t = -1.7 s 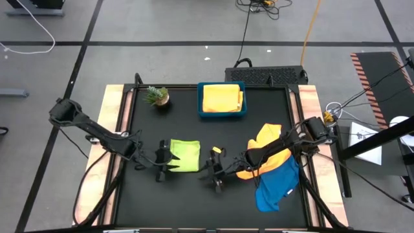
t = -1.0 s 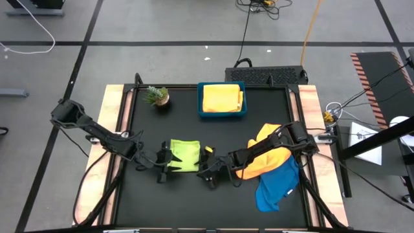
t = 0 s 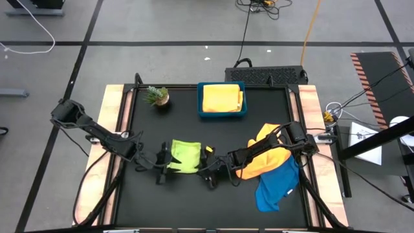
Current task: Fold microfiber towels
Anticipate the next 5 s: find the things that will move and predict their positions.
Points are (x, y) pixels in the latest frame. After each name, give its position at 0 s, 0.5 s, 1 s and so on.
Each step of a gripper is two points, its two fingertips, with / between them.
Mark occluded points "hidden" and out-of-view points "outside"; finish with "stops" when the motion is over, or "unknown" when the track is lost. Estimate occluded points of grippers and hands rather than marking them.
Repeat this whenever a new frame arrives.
lime green towel: (184, 157) (184, 154) (183, 151) (182, 149) (183, 149) (184, 150) (185, 149) (185, 150) (188, 151) (196, 153) (209, 129)
left gripper: (180, 170)/(182, 162) (178, 168)/(179, 161) (175, 165)/(175, 160) (174, 163)/(173, 159) (175, 163)/(174, 159) (176, 163)/(175, 159) (177, 161)/(177, 157) (177, 162)/(177, 159) (178, 157)/(178, 155) (181, 146)/(181, 144) (197, 122)/(197, 120)
right gripper: (195, 173)/(194, 168) (194, 168)/(194, 161) (193, 162)/(193, 155) (192, 157)/(193, 150) (192, 158)/(192, 151) (192, 163)/(190, 153) (193, 167)/(192, 155) (194, 163)/(195, 154) (198, 156)/(198, 152) (206, 144)/(206, 142) (220, 121)/(220, 119)

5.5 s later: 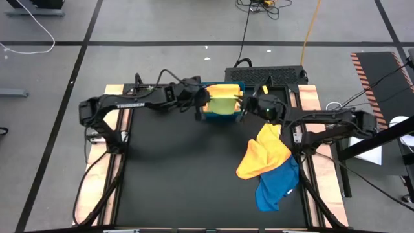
lime green towel: (223, 105) (224, 100) (224, 102) (223, 108) (219, 106) (218, 102) (217, 98) stops
left gripper: (213, 98)/(213, 96) (215, 93)/(215, 91) (215, 95)/(215, 93) (214, 106)/(214, 104) (211, 101)/(211, 99) (210, 93)/(210, 91) (208, 89)/(207, 85) (208, 101)/(208, 95) (211, 120)/(211, 114) (213, 130)/(212, 125) (212, 131)/(212, 126)
right gripper: (235, 98)/(235, 96) (236, 95)/(236, 94) (236, 98)/(236, 96) (233, 105)/(233, 102) (230, 103)/(230, 101) (231, 95)/(231, 93) (233, 92)/(232, 88) (234, 105)/(233, 99) (233, 125)/(233, 118) (236, 135)/(236, 129) (235, 140)/(237, 134)

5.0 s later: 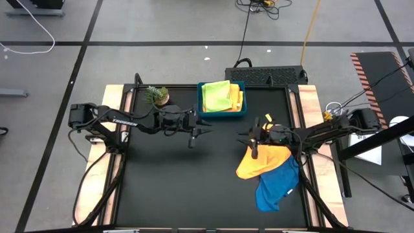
orange towel: (264, 153) (264, 153) (264, 153) (264, 152) (262, 150) (254, 148) (245, 153) (240, 155) (237, 154) (237, 150) (237, 149)
left gripper: (212, 131)/(212, 126) (212, 123)/(210, 116) (212, 118)/(212, 111) (211, 118)/(211, 112) (213, 127)/(213, 122) (216, 145)/(217, 138) (218, 153)/(219, 144) (217, 154)/(218, 143) (215, 152)/(215, 143) (214, 152)/(214, 144) (211, 150)/(211, 146)
right gripper: (235, 140)/(237, 134) (242, 153)/(239, 147) (244, 170)/(242, 165) (240, 175)/(238, 171) (235, 168)/(234, 166) (230, 159)/(229, 157) (225, 155)/(224, 153) (226, 149)/(226, 147) (233, 140)/(233, 138) (243, 135)/(243, 133) (246, 133)/(246, 131)

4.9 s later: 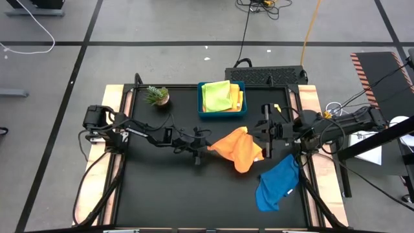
orange towel: (237, 149) (231, 148) (219, 148) (205, 161) (205, 177) (206, 171) stops
left gripper: (211, 150)/(212, 145) (202, 144)/(202, 142) (186, 140)/(186, 138) (169, 151)/(169, 149) (166, 158)/(166, 156) (176, 148)/(176, 146) (184, 149)/(183, 147) stops
right gripper: (246, 133)/(246, 131) (247, 134)/(247, 132) (245, 138)/(245, 136) (235, 156)/(235, 154) (236, 165)/(236, 163) (236, 153)/(236, 151) (243, 146)/(243, 144) (245, 145)/(245, 141) stops

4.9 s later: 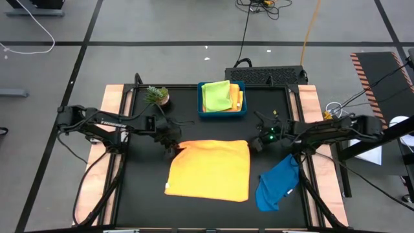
orange towel: (209, 170) (209, 170) (209, 170) (207, 165) (207, 157) (205, 158) (204, 155) (203, 152) (202, 155) stops
left gripper: (186, 150)/(185, 148) (186, 150)/(185, 148) (185, 149)/(185, 147) (179, 140)/(179, 138) (175, 133)/(175, 131) (170, 136)/(170, 134) (169, 137)/(169, 135) (169, 139)/(169, 138) (167, 151)/(167, 149) (165, 159)/(165, 157) (164, 161)/(165, 158)
right gripper: (248, 147)/(248, 141) (243, 146)/(244, 142) (241, 144)/(242, 142) (240, 137)/(240, 135) (243, 133)/(243, 131) (242, 136)/(242, 134) (241, 137)/(241, 135) (241, 141)/(241, 139) (241, 156)/(241, 154) (239, 164)/(239, 162) (238, 167)/(238, 164)

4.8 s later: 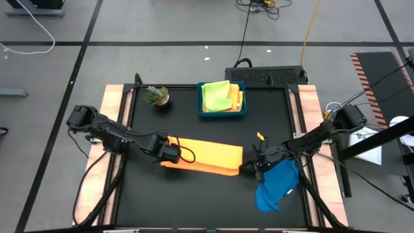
left gripper: (164, 161)/(164, 159) (165, 160)/(165, 156) (166, 156)/(167, 150) (168, 143)/(171, 138) (167, 140)/(171, 135) (166, 138)/(170, 133) (170, 134)/(174, 129) (171, 134)/(176, 130) (171, 134)/(176, 130) (172, 139)/(176, 134) (173, 145)/(177, 141)
right gripper: (239, 168)/(239, 166) (237, 167)/(237, 162) (236, 166)/(235, 160) (234, 164)/(233, 158) (229, 162)/(229, 157) (227, 161)/(227, 157) (228, 162)/(227, 158) (228, 162)/(227, 159) (228, 162)/(227, 159) (230, 162)/(229, 158) (234, 162)/(232, 157)

